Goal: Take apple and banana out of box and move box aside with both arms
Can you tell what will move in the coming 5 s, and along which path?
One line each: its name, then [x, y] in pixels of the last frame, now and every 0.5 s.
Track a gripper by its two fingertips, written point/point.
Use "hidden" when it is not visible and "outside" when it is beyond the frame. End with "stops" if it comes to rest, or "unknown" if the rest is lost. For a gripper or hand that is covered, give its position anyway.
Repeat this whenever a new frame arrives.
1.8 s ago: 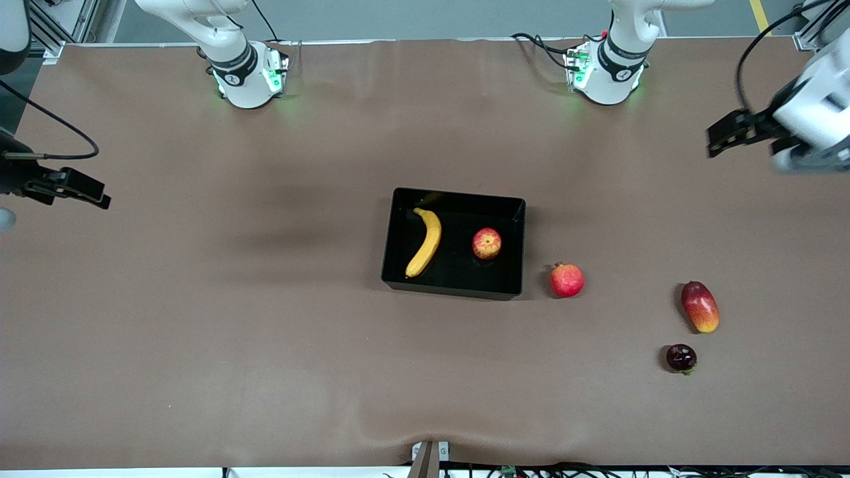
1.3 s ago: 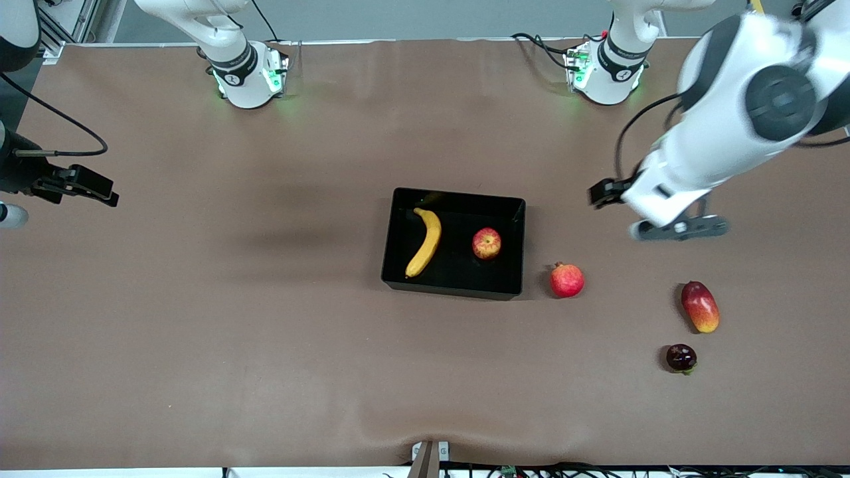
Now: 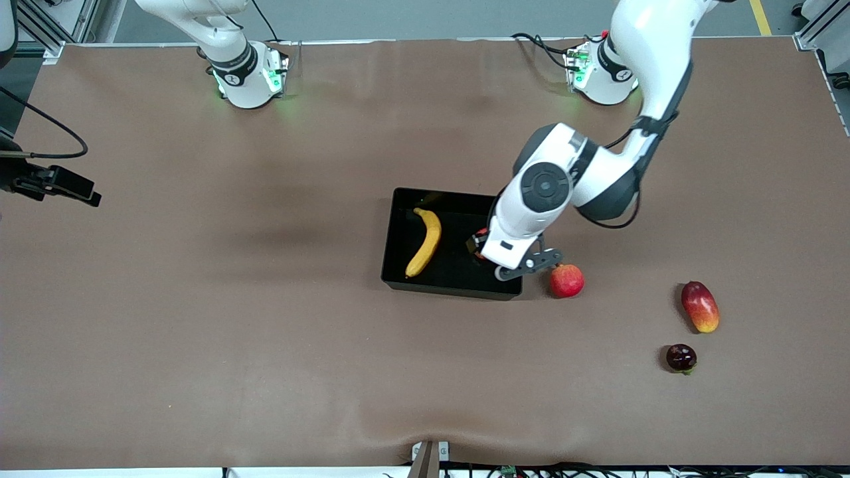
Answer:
red-yellow apple: [487, 243] hidden hidden hidden hidden hidden [536, 248] [622, 276] [655, 289] stops
robot's left gripper: [479, 248]/[515, 236] [474, 251]/[507, 238] [474, 250]/[507, 237] [471, 249]/[504, 236] [473, 249]/[499, 239] [471, 252]/[497, 242] [514, 255]/[544, 244] [621, 282]/[651, 273] [644, 293]/[670, 285] [634, 294]/[667, 285] [608, 278]/[646, 270]

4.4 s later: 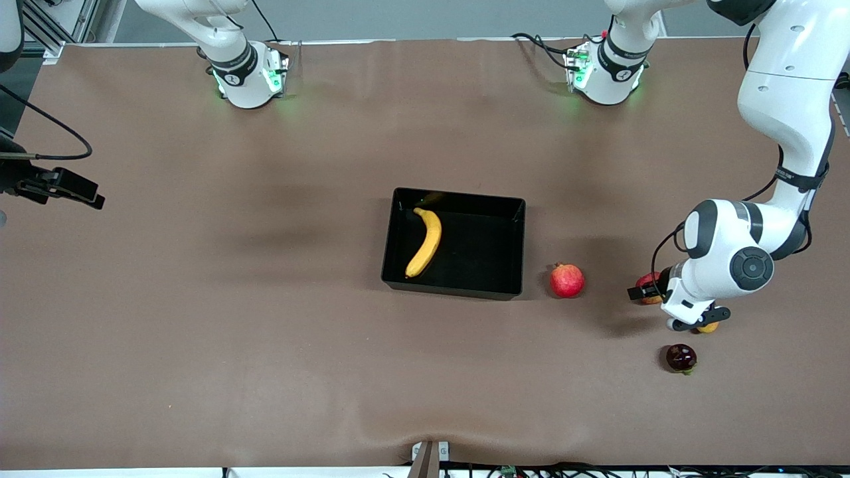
yellow banana: [426, 242] [426, 242] [426, 242] [426, 242] [426, 242] [426, 242] [426, 243] [422, 248] [421, 253] [450, 260] [545, 282]
robot's left gripper: [635, 293]/[667, 284] [619, 284]/[656, 275] [525, 254]/[562, 244] [449, 241]/[486, 233] [421, 248]/[456, 245] [409, 252]/[443, 252] [412, 251]/[441, 252] [417, 255]/[431, 255] [407, 259]/[422, 259] [449, 266]/[466, 265] [565, 297]/[583, 296]
robot's right gripper: [49, 199]/[100, 204] [48, 201]/[99, 205] [52, 211]/[104, 215] [74, 218]/[123, 220] [92, 221]/[139, 221] [96, 221]/[141, 221] [96, 223]/[141, 224] [124, 228]/[168, 226] [154, 226]/[199, 221] [167, 225]/[212, 218] [168, 226]/[213, 219]

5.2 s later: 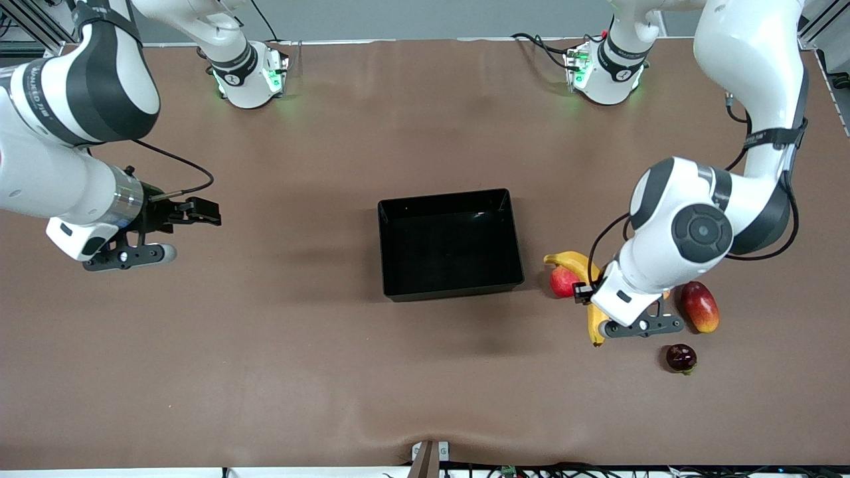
yellow banana: [584, 291] [598, 304] [611, 319] [615, 327] stops
black rectangular box: [450, 244] [450, 244] [450, 244] [450, 244] [450, 245] [437, 258] [342, 287] [217, 313] [183, 301] [175, 295] [178, 295]
robot's left gripper: [583, 301]/[601, 299] [597, 312]/[613, 310] [613, 332]/[628, 330] [611, 333]/[626, 333] [611, 340]/[639, 340] [674, 314]/[721, 313] [713, 246]/[770, 243] [706, 184]/[762, 181] [704, 172]/[761, 168] stops
robot's right gripper: [173, 227]/[217, 220] [242, 240]/[285, 227] [326, 259]/[363, 243] [375, 248]/[409, 237] [384, 252]/[397, 249] [373, 268]/[374, 268] [283, 300]/[285, 300] [151, 312]/[153, 312] [108, 290]/[109, 290] [122, 293]/[123, 293] [98, 304]/[120, 304]

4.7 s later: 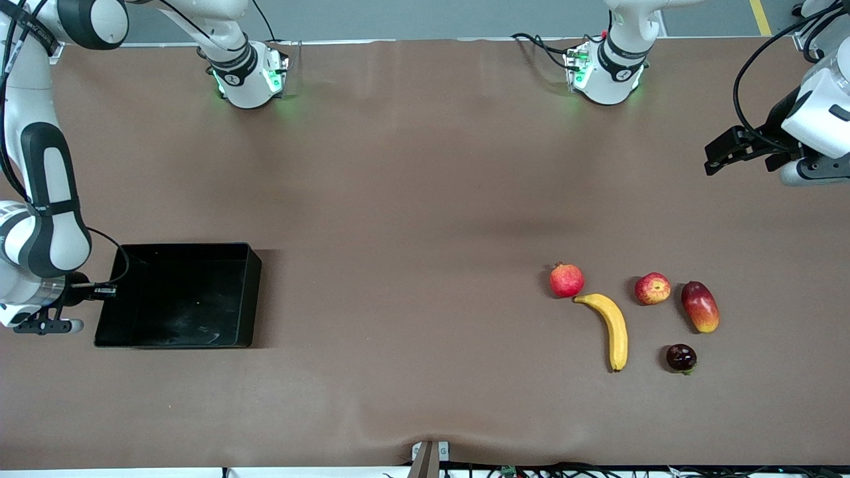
robot's right gripper: [117, 296]/[123, 296] [82, 309]/[116, 307] [80, 268]/[123, 266] [58, 209]/[105, 204] [56, 189]/[107, 187] [50, 182]/[102, 181] [34, 180]/[86, 181] [26, 178]/[77, 180] stops

